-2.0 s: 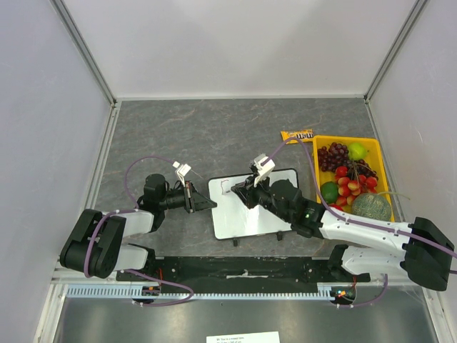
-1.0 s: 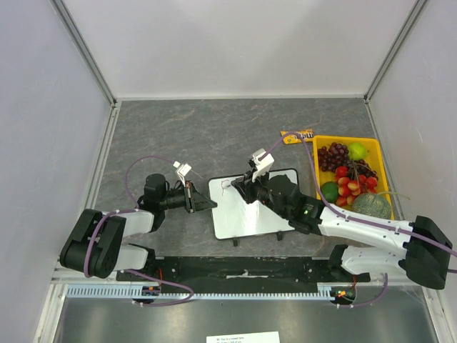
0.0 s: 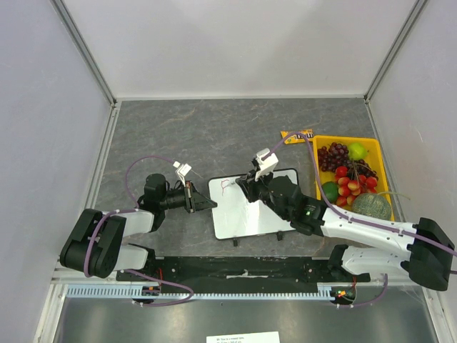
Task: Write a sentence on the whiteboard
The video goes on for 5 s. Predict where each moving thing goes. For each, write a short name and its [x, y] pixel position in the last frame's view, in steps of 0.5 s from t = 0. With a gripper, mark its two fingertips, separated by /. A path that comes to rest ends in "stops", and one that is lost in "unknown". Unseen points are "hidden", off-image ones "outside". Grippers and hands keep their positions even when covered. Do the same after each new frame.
white marker with magenta cap: [245, 179] [251, 177] [252, 179] [251, 183] [252, 184] [254, 184] [254, 183] [255, 182] [256, 184] [257, 184] [255, 179]
robot's right gripper: [238, 178]/[241, 177] [244, 175]/[246, 174] [246, 181]/[248, 180] [244, 183]/[246, 181] [246, 185]/[248, 184] [247, 182]/[249, 181] [248, 181]/[250, 180] [248, 181]/[250, 180] [248, 184]/[250, 182] [250, 185]/[252, 184] [248, 179]/[251, 178]

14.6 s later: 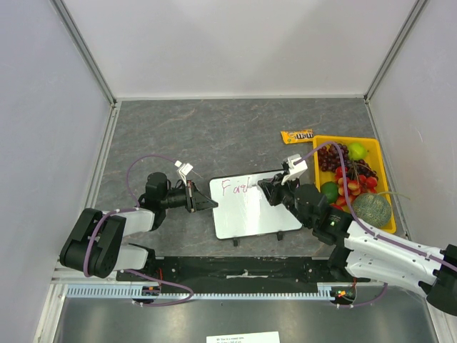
white marker with magenta cap: [266, 182] [268, 181] [269, 180] [270, 178] [271, 176] [279, 171] [281, 176] [281, 176] [282, 175] [285, 175] [285, 178]
robot's right gripper: [261, 180]/[263, 179] [262, 178]/[264, 178] [264, 182]/[266, 181] [264, 184]/[266, 183] [267, 175]/[269, 174] [276, 170]/[278, 169] [276, 175]/[278, 174] [275, 175]/[277, 175] [278, 173]/[280, 172] [279, 174]/[281, 173] [281, 176]/[283, 175]

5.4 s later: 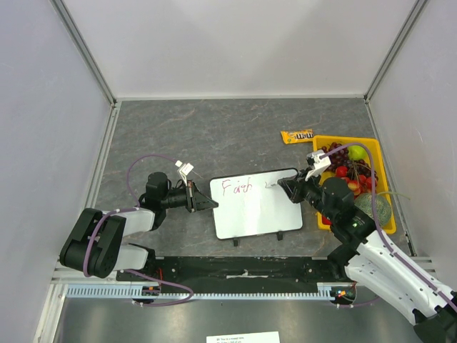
white marker with magenta cap: [285, 181] [285, 175] [284, 171] [283, 172] [287, 172] [287, 173] [287, 174] [288, 178] [289, 181] [288, 179] [289, 175]
robot's right gripper: [280, 180]/[282, 179] [280, 174]/[282, 173] [279, 169]/[282, 168] [279, 171]/[281, 170] [283, 170]/[286, 169] [283, 172]/[286, 172] [282, 173]/[285, 172] [284, 176]/[286, 176] [284, 180]/[287, 179] [283, 177]/[285, 177] [285, 173]/[287, 172]

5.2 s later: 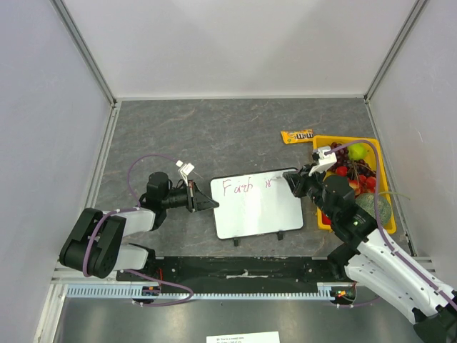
white marker with magenta cap: [290, 174] [292, 177] [293, 177] [289, 173] [267, 178] [262, 176] [260, 171] [259, 167] stops
robot's left gripper: [218, 204]/[218, 204] [218, 204]/[218, 204] [218, 204]/[218, 204] [199, 183]/[209, 188] [216, 164]/[224, 174] [251, 194]/[251, 194] stops
robot's right gripper: [286, 173]/[288, 172] [288, 176]/[290, 175] [288, 179]/[290, 178] [288, 171]/[290, 170] [258, 179]/[260, 178] [253, 179]/[253, 178] [252, 184]/[257, 171] [250, 178]/[252, 171] [248, 177]/[250, 172] stops

